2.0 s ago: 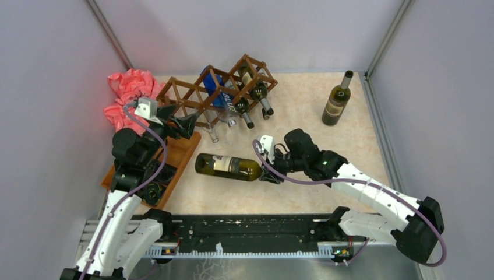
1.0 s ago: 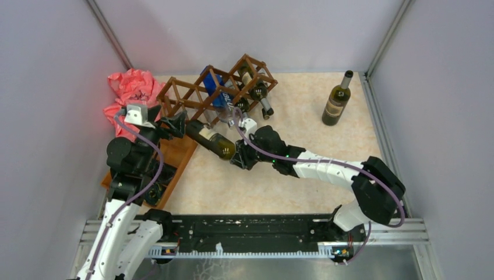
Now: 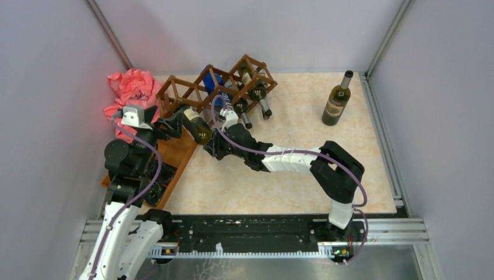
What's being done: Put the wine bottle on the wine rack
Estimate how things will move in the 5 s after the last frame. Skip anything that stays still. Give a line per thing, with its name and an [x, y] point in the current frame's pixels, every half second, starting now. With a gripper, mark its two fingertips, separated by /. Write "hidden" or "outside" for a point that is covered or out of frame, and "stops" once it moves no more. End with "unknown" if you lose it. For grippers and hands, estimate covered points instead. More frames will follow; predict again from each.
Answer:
green wine bottle with cream label: [198, 128] [192, 125] [190, 126] [187, 121] [181, 113] [181, 109] [180, 105] stops
robot's left gripper: [157, 105]/[181, 109] [156, 106]/[181, 110] [155, 107]/[180, 109] [150, 112]/[174, 111] [142, 114]/[167, 111] [136, 115]/[162, 111] [133, 116]/[159, 112] [132, 117]/[158, 112] [129, 117]/[156, 113] [142, 116]/[168, 115] [167, 120]/[186, 124]
robot's right gripper: [205, 146]/[210, 144] [196, 144]/[202, 143] [194, 147]/[200, 147] [189, 143]/[194, 144] [181, 135]/[187, 135] [178, 127]/[184, 128] [176, 121]/[183, 123] [174, 120]/[194, 123] [179, 132]/[200, 130] [208, 139]/[223, 119] [263, 145]/[275, 120]

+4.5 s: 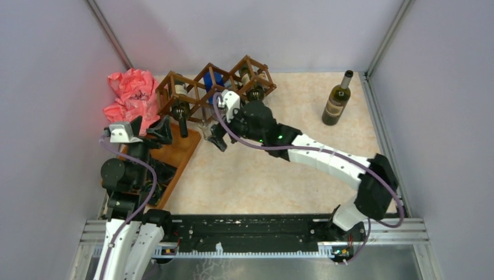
robot's left gripper: [142, 116]/[167, 115] [167, 120]/[185, 124] [174, 126]/[191, 129] [178, 131]/[194, 134] [180, 134]/[195, 139] stops
robot's right gripper: [208, 139]/[223, 120] [262, 145]/[274, 119] [290, 142]/[306, 124] [283, 146]/[300, 132] [277, 141]/[292, 131] [271, 128]/[285, 121] [270, 131]/[282, 126] [271, 133]/[282, 129] [270, 136]/[280, 135] [265, 122]/[272, 125] [262, 112]/[267, 116]

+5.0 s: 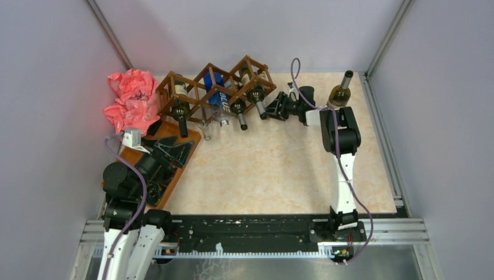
clear bottle with gold label: [262, 87] [262, 87] [267, 98] [278, 113] [285, 123] stops
robot's left gripper: [177, 136]/[193, 140] [177, 135]/[193, 139] [176, 136]/[191, 140] [175, 138]/[190, 144] [178, 140]/[192, 146] [183, 143]/[196, 149] [185, 144]/[197, 150] [188, 146]/[199, 151] stops
robot's right gripper: [262, 112]/[267, 115] [261, 112]/[263, 115] [264, 120]/[266, 122] [277, 140]/[280, 141] [290, 154]/[296, 154] [296, 145]/[308, 139] [291, 131]/[305, 117] [288, 133]/[303, 120] [285, 137]/[301, 125] [284, 136]/[301, 127] [279, 129]/[298, 124]

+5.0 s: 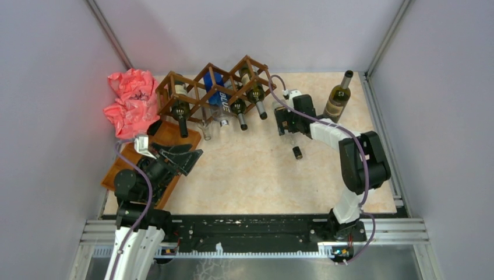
clear bottle with gold label: [287, 126] [287, 126] [287, 130] [288, 133] [290, 131] [293, 127] [296, 122] [297, 119] [296, 119] stops
robot's left gripper: [191, 144]/[201, 150] [191, 145]/[201, 151] [191, 146]/[201, 151] [191, 147]/[201, 152] [193, 147]/[201, 152] [195, 147]/[203, 151] [199, 145]/[205, 148] [218, 148]/[223, 151] [253, 132]/[266, 133] [273, 107]/[292, 98] [276, 109]/[296, 100]
robot's right gripper: [279, 130]/[298, 124] [283, 133]/[296, 129] [282, 138]/[295, 134] [283, 139]/[296, 138] [285, 134]/[296, 135] [288, 130]/[298, 133] [292, 124]/[301, 129] [293, 121]/[301, 125] [293, 120]/[301, 123] [292, 119]/[300, 122] [287, 121]/[294, 122]

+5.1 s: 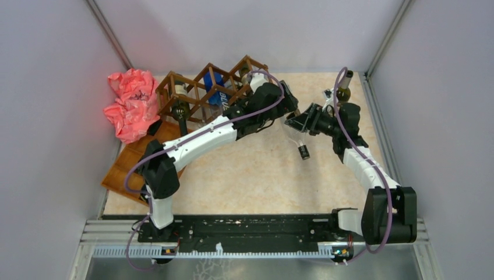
clear bottle with gold label: [293, 121] [293, 118] [289, 116] [279, 108] [277, 98] [278, 95] [277, 93] [274, 94] [271, 98] [267, 103] [262, 102]
robot's left gripper: [276, 109]/[296, 100] [280, 111]/[297, 104] [278, 110]/[292, 103] [266, 100]/[280, 93] [266, 90]/[279, 82] [267, 90]/[280, 81] [265, 86]/[282, 76] [259, 86]/[276, 74] [252, 86]/[270, 75] [236, 76]/[254, 63] [209, 68]/[227, 56]
robot's right gripper: [286, 121]/[294, 123] [286, 122]/[293, 123] [283, 124]/[292, 122] [278, 129]/[288, 122] [271, 133]/[278, 129] [275, 130]/[278, 129] [275, 128]/[277, 127] [274, 130]/[275, 129] [273, 133]/[274, 132] [271, 136]/[272, 135] [271, 138]/[272, 136]

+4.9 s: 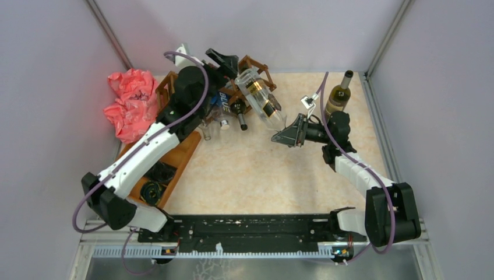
clear bottle with gold label: [262, 101] [261, 104] [252, 85] [243, 91] [234, 97] [228, 95] [221, 79] [205, 67] [201, 74] [196, 81] [193, 87]
robot's left gripper: [217, 69]/[235, 56] [202, 94]/[222, 95] [192, 125]/[211, 132] [185, 132]/[203, 140] [185, 138]/[204, 145] [196, 137]/[210, 139] [191, 123]/[206, 124] [161, 125]/[178, 123] [147, 134]/[165, 131] stops
robot's right gripper: [271, 137]/[272, 136] [270, 140]/[271, 139] [264, 122]/[266, 119] [261, 107]/[264, 105] [252, 108]/[255, 107] [249, 104]/[252, 104] [243, 86]/[246, 87] [218, 74]/[223, 74] [207, 84]/[213, 82] [204, 96]/[210, 94] [192, 111]/[202, 106]

